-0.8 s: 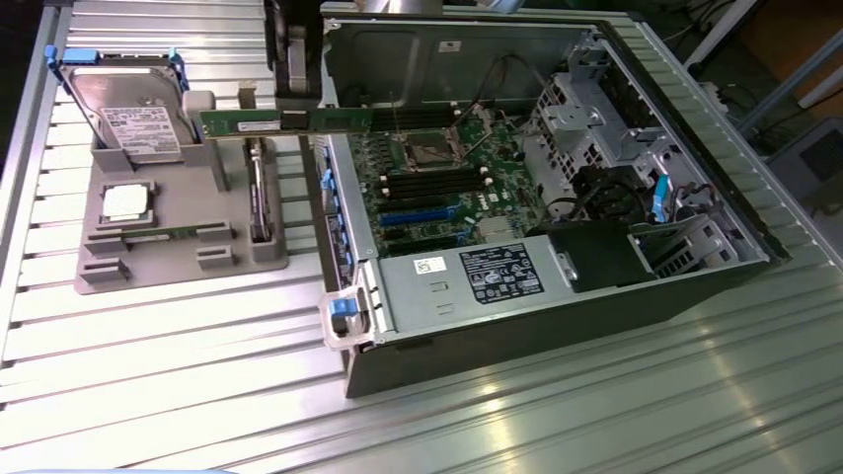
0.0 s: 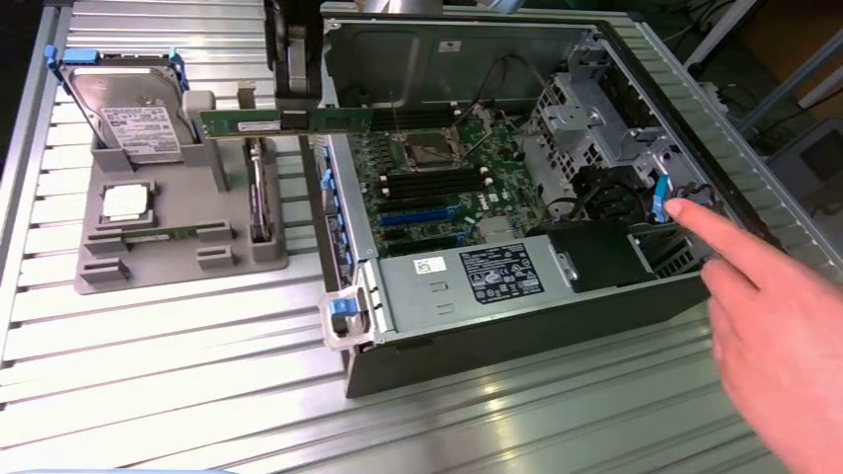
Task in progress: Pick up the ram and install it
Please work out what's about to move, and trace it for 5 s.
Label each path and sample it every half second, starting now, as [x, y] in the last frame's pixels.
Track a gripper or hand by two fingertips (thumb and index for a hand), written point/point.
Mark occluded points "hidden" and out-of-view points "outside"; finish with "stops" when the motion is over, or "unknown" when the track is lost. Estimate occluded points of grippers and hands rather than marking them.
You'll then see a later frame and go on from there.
green RAM stick: [287, 121] [289, 121] [300, 121] [317, 120] [319, 120] [321, 120] [323, 120] [298, 121] [253, 123] [241, 124] [252, 124]
human hand: [756, 263]/[668, 205] outside outside [806, 158]/[831, 26] outside outside outside outside outside outside [782, 437]/[719, 323]
gripper: [228, 219]/[228, 222] [230, 219]/[230, 222] [249, 220]/[248, 223] [258, 220]/[258, 223] [260, 220]/[259, 223] [260, 220]/[259, 223] [263, 220]/[262, 223] [236, 219]/[235, 222] [182, 218]/[181, 221] [165, 218]/[164, 221] [195, 219]/[194, 222]

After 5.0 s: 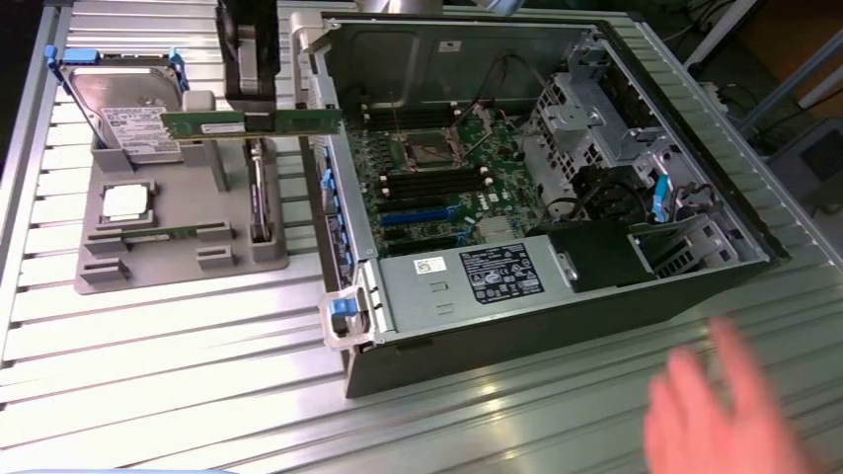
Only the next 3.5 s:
green RAM stick: [252, 124] [246, 124] [240, 124] [230, 125] [241, 124] [283, 122] [299, 122] [308, 121]
human hand: [782, 437]/[719, 323] outside outside outside outside outside outside [838, 204]/[786, 118]
gripper: [195, 219]/[194, 222] [197, 219]/[196, 222] [179, 218]/[178, 221] [139, 217]/[137, 221] [183, 219]/[182, 222] [227, 220]/[226, 223] [244, 221]/[243, 224] [248, 221]/[247, 224]

